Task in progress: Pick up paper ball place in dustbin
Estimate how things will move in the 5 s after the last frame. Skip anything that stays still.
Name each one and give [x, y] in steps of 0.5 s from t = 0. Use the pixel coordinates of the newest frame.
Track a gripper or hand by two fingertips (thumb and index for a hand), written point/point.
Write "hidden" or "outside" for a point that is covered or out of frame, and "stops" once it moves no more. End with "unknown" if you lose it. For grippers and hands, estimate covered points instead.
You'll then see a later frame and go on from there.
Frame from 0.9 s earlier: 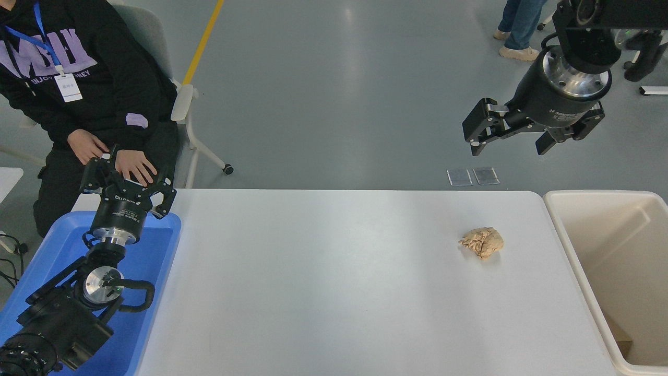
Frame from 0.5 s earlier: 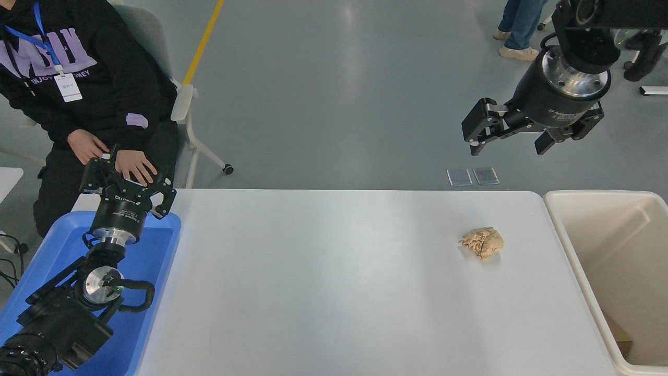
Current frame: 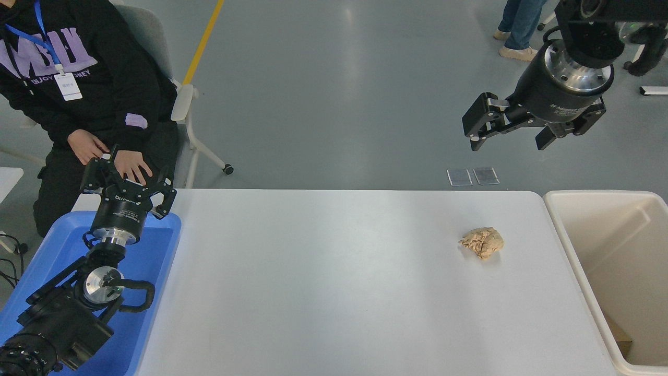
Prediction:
left hand: [107, 149]/[103, 158] [107, 149]/[103, 158] [99, 144]/[97, 158] [96, 140]/[100, 154] [95, 139]/[102, 153] [95, 139]/[101, 153] [98, 137]/[105, 151] [102, 135]/[110, 149] stops
right hand: [117, 170]/[130, 182] [117, 170]/[130, 182] [96, 158]/[106, 177] [89, 150]/[92, 166] [93, 147]/[92, 159] [98, 145]/[95, 159] [102, 142]/[99, 156] [106, 139]/[103, 153] stops
robot's right gripper: [479, 147]/[539, 146] [481, 144]/[542, 145] [479, 155]/[538, 157] [481, 194]/[531, 202] [475, 222]/[517, 230] [465, 229]/[502, 239] [473, 229]/[511, 240] [477, 238]/[491, 244] [480, 242]/[480, 242] [487, 245]/[487, 245] [487, 253]/[487, 253]

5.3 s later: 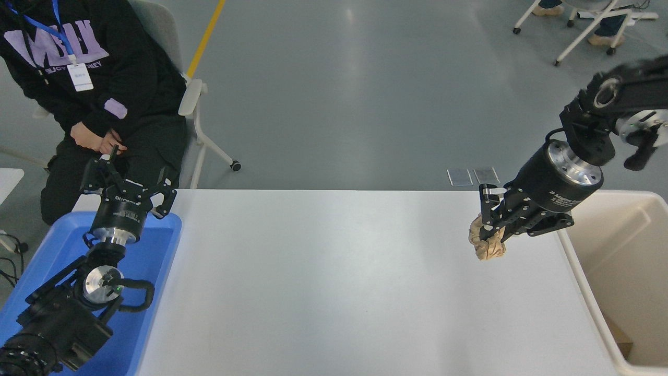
crumpled brown paper ball: [487, 237] [495, 185] [538, 159] [628, 187] hidden hidden [644, 280] [620, 295] hidden hidden hidden
robot's right gripper: [490, 241]/[490, 241] [496, 191]/[496, 191] [523, 168]/[523, 168] [640, 167]/[640, 167] outside outside [667, 252]/outside [655, 241]/outside [624, 214]/[667, 247] [558, 207]/[610, 229] [490, 147]/[547, 157]

